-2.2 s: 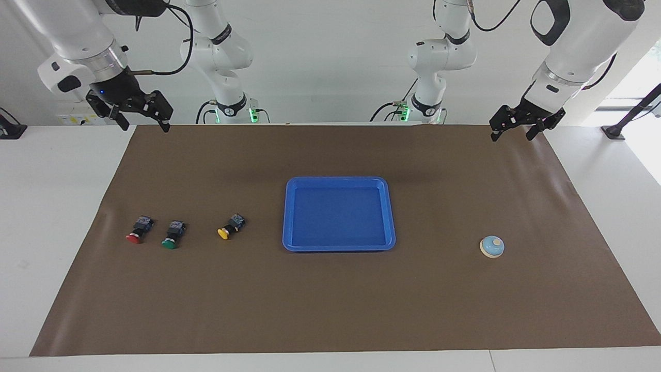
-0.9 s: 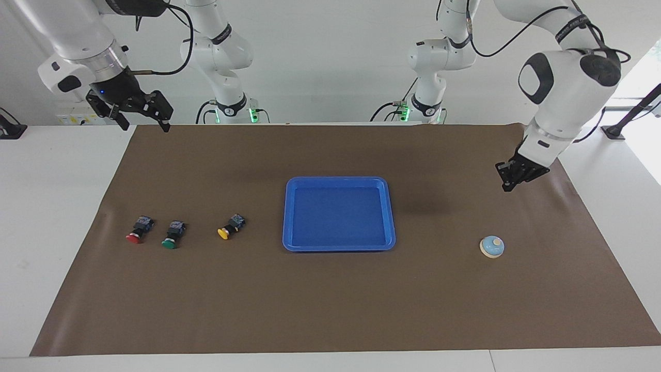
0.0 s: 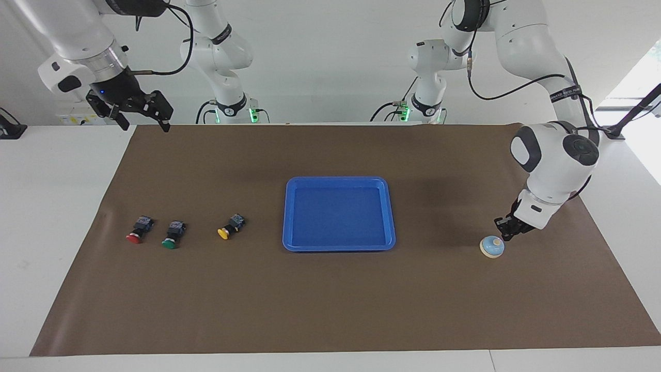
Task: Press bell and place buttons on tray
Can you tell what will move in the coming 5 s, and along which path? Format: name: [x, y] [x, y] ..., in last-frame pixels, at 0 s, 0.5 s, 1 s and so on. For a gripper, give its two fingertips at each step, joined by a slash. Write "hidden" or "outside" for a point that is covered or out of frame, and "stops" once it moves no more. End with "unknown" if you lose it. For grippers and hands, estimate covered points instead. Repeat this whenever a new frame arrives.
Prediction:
robot's left gripper: [509, 240]/[509, 240] [506, 247]/[506, 247] [506, 247]/[506, 247] [505, 223]/[523, 221] [511, 163]/[544, 159] [505, 143]/[539, 141] [502, 144]/[536, 141] [493, 139]/[527, 138] stops
robot's right gripper: [127, 126]/[165, 128] [127, 126]/[165, 128] [127, 126]/[165, 128] [127, 126]/[165, 128] [128, 125]/[166, 127] [129, 124]/[166, 125] [133, 129]/[171, 131] [178, 160]/[211, 165] [207, 197]/[235, 206] [216, 217]/[241, 226] [220, 224]/[245, 233]

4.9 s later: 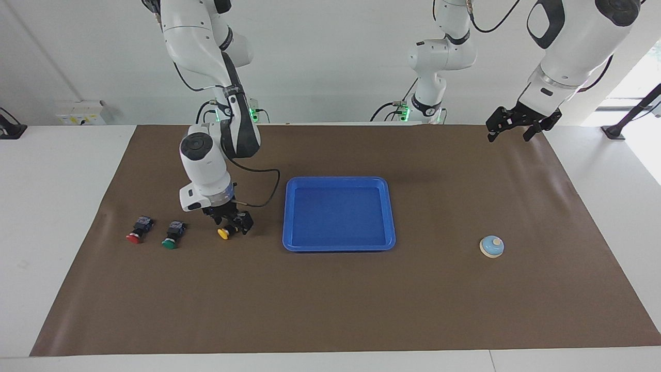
yellow push button: [231, 226] [232, 226] [238, 227] [251, 219] [284, 206] [301, 211] stops
robot's right gripper: [220, 223]/[244, 232] [225, 226]/[245, 233] [237, 227]/[249, 230] [235, 213]/[248, 216] [286, 200]/[300, 201] [297, 214]/[310, 213] [299, 213]/[311, 212] [289, 209]/[317, 208] [222, 206]/[254, 212] [156, 216]/[187, 223] [149, 228]/[179, 233]

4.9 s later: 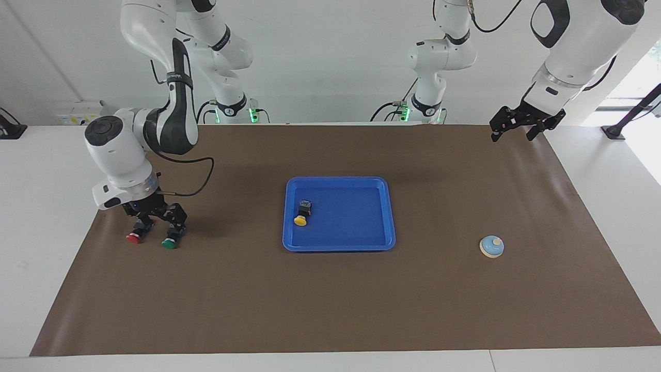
green push button: [174, 235] [174, 235] [174, 235] [175, 236] [229, 222] [301, 203] [327, 207] [335, 216] stops
robot's right gripper: [148, 224]/[178, 229] [159, 232]/[187, 236] [167, 234]/[186, 235] [172, 234]/[184, 235] [206, 220]/[221, 221] [294, 201]/[308, 200] [330, 211]/[343, 211] [328, 215]/[340, 215] [324, 211]/[346, 212] [299, 208]/[329, 212] [213, 211]/[246, 217]

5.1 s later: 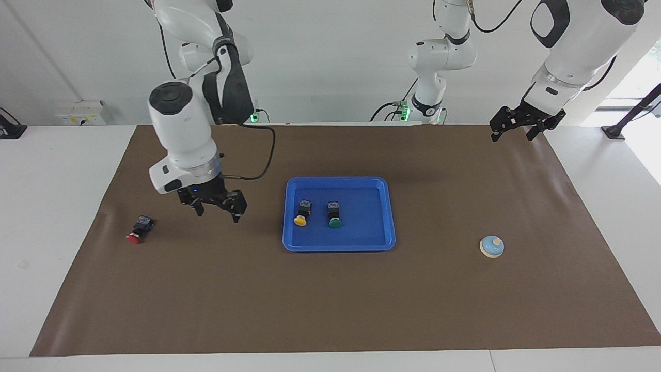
red push button: [139, 229] [139, 229] [139, 229] [139, 229] [140, 230] [150, 229] [162, 227] [275, 207] [347, 202] [361, 207] [361, 209]
robot's right gripper: [200, 214]/[233, 219] [132, 221]/[163, 229] [119, 223]/[146, 231] [126, 229]/[151, 237] [135, 228]/[155, 235] [143, 229]/[155, 232] [171, 222]/[185, 225] [285, 205]/[299, 207] [345, 199]/[358, 201] [354, 207]/[366, 209] [351, 207]/[369, 211]

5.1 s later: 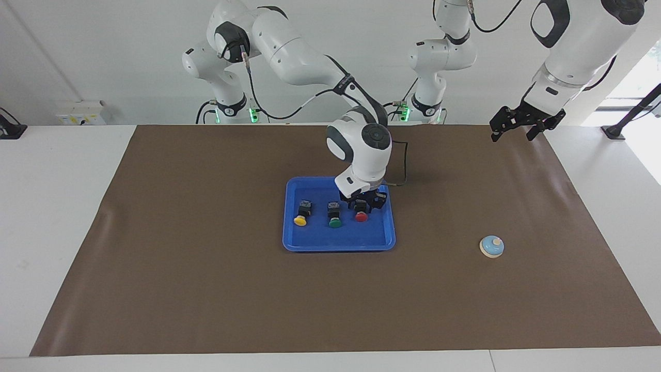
robot's left gripper: [497, 138]/[530, 136] [497, 138]/[530, 136] [500, 143]/[531, 141] [511, 181]/[511, 181] [504, 230]/[504, 230] [504, 236]/[505, 236] [505, 240]/[506, 240] [503, 244]/[503, 244] [503, 245]/[503, 245] [508, 220]/[509, 220] [510, 172]/[531, 170]
robot's right gripper: [348, 206]/[369, 211] [290, 202]/[319, 214] [188, 185]/[223, 190] [130, 155]/[167, 157] [126, 135]/[163, 138] [129, 136]/[166, 140] [133, 136]/[170, 139] stops

